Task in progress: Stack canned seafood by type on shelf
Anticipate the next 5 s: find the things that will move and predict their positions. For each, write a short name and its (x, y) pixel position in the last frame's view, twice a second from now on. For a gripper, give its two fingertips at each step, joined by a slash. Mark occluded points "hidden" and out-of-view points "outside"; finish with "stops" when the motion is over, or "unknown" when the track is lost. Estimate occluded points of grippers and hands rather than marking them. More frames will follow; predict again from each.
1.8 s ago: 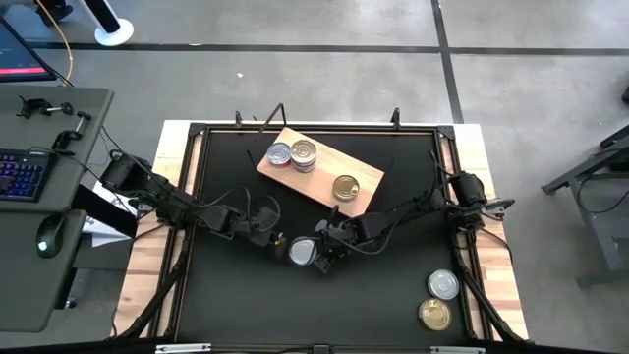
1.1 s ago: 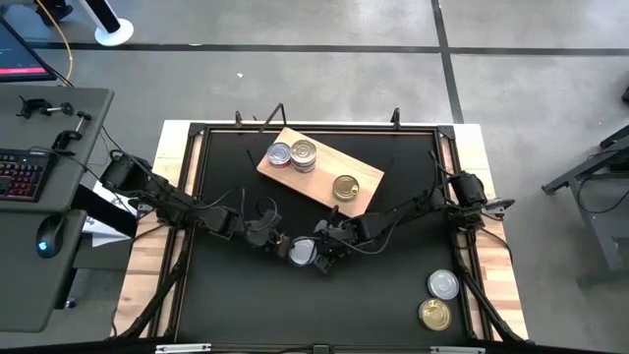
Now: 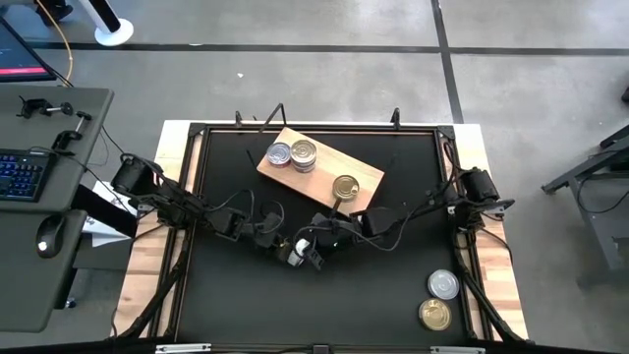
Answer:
silver can with white label: (299, 253) (300, 252) (300, 252) (300, 252) (300, 251) (300, 251) (296, 246) (306, 222) (317, 197) (326, 182) (332, 180)
left gripper: (287, 260)/(291, 252) (261, 257)/(268, 243) (286, 264)/(292, 246) (295, 264)/(299, 242) (299, 264)/(303, 240) (299, 264)/(304, 240) (297, 260)/(301, 234) (310, 235)/(311, 210) (324, 210)/(321, 186) (334, 196)/(330, 172) (337, 196)/(338, 170)
right gripper: (304, 261)/(307, 243) (323, 250)/(326, 236) (341, 250)/(342, 235) (358, 250)/(357, 234) (366, 251)/(363, 235) (366, 251)/(363, 235) (366, 251)/(363, 235) (366, 258)/(362, 240) (367, 266)/(360, 246) stops

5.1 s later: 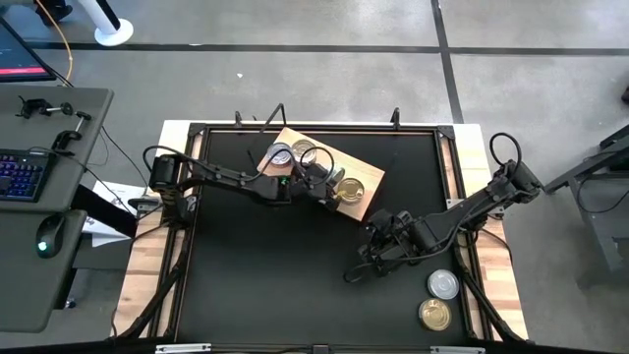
silver can with white label: (443, 284) (443, 284) (443, 284) (443, 284) (443, 284) (443, 284) (443, 284) (443, 284) (443, 285) (442, 285) (430, 283)
left gripper: (338, 196)/(339, 170) (340, 194)/(342, 169) (338, 193)/(340, 167) (339, 195)/(341, 171) (341, 197)/(338, 171) (343, 200)/(332, 170) (339, 195)/(331, 168) (335, 190)/(330, 165) (319, 216)/(319, 196) (304, 242)/(308, 228) (289, 264)/(299, 252)
right gripper: (368, 270)/(360, 249) (368, 270)/(360, 249) (368, 270)/(360, 249) (368, 270)/(360, 249) (368, 270)/(360, 249) (368, 270)/(360, 249) (368, 270)/(360, 249) (368, 270)/(360, 249) (391, 280)/(385, 257) (414, 289)/(410, 266) (423, 295)/(420, 270)

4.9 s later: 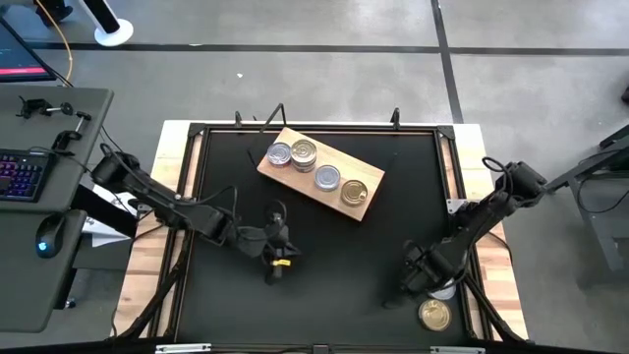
silver can with white label: (441, 285) (387, 275) (347, 267) (330, 264) (330, 264) (329, 264) (325, 264) (320, 263) stops
left gripper: (291, 263)/(300, 253) (282, 271)/(294, 250) (288, 270)/(296, 249) (313, 261)/(310, 253) (323, 263)/(316, 259) (324, 261)/(315, 260) (322, 261)/(312, 260) (319, 260)/(308, 259) stops
right gripper: (432, 297)/(430, 272) (385, 288)/(379, 263) (349, 281)/(341, 255) (338, 279)/(333, 253) (346, 282)/(345, 259) (339, 277)/(339, 257) (334, 274)/(334, 254) (329, 274)/(330, 254) stops

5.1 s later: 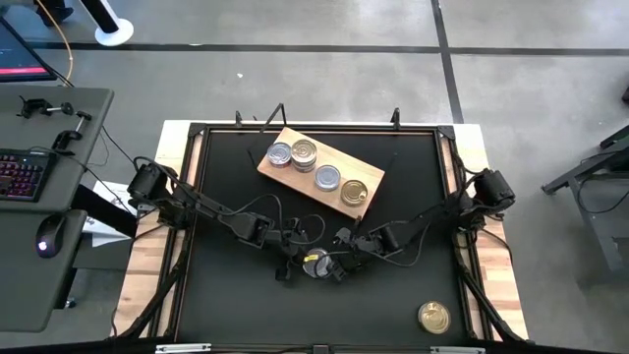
silver can with white label: (317, 263) (311, 260) (304, 259) (301, 265) (301, 265) hidden hidden hidden (303, 225) (323, 182) (329, 171)
left gripper: (317, 257)/(306, 259) (316, 257)/(303, 258) (311, 255)/(298, 254) (293, 247)/(287, 243) (272, 270)/(276, 256) (279, 275)/(285, 257) (293, 275)/(299, 254) (304, 270)/(308, 244) (310, 256)/(309, 221) (338, 207)/(328, 173) (349, 195)/(333, 161)
right gripper: (325, 272)/(326, 254) (317, 268)/(319, 250) (314, 260)/(316, 244) (328, 253)/(329, 238) (344, 271)/(342, 254) (357, 276)/(354, 258) (370, 278)/(365, 259) (379, 279)/(373, 259) (383, 278)/(378, 259) stops

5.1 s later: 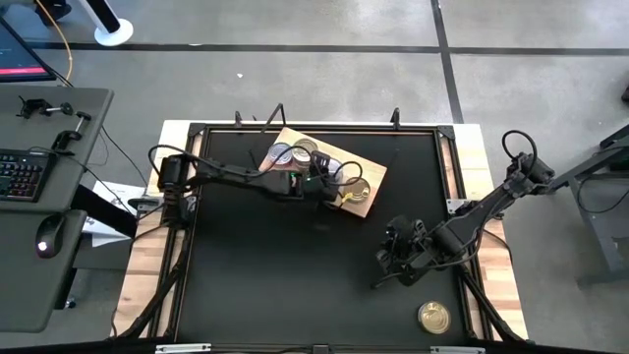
gold can: (433, 317) (433, 317) (433, 317) (433, 317) (433, 317) hidden hidden hidden (329, 246) stops
left gripper: (350, 195)/(333, 161) (349, 194)/(333, 161) (348, 193)/(332, 161) (338, 204)/(325, 178) (314, 238)/(309, 222) (296, 265)/(297, 248) (296, 265)/(298, 250) (309, 251)/(306, 241) (320, 242)/(313, 239) (325, 244)/(316, 244) (324, 252)/(315, 248)
right gripper: (384, 277)/(378, 258) (384, 277)/(378, 258) (385, 277)/(379, 258) (403, 296)/(394, 275) (432, 325)/(419, 302) (421, 324)/(409, 301) (387, 311)/(375, 288) (364, 285)/(357, 263) (345, 265)/(344, 244) (339, 261)/(340, 241) (337, 263)/(338, 243)

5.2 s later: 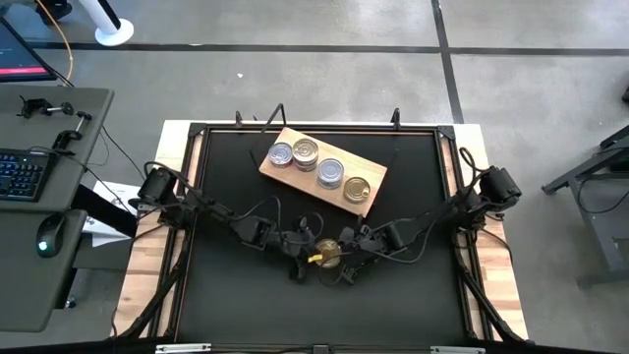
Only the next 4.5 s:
gold can: (327, 253) (320, 251) (316, 251) (314, 251) (314, 251) (315, 252) (322, 237) (334, 213) (345, 190) (353, 185)
left gripper: (322, 257)/(314, 250) (318, 269)/(312, 253) (306, 270)/(303, 253) (299, 249)/(292, 249) (314, 238)/(299, 251) (327, 244)/(305, 255) (332, 235)/(312, 240) (339, 215)/(324, 214) (346, 194)/(335, 187) (348, 186)/(341, 186)
right gripper: (336, 265)/(337, 245) (329, 264)/(330, 245) (330, 264)/(331, 246) (351, 272)/(350, 253) (378, 286)/(372, 265) (388, 292)/(381, 272) (393, 297)/(385, 276) (398, 302)/(390, 281) (404, 308)/(396, 287) (406, 311)/(398, 289)

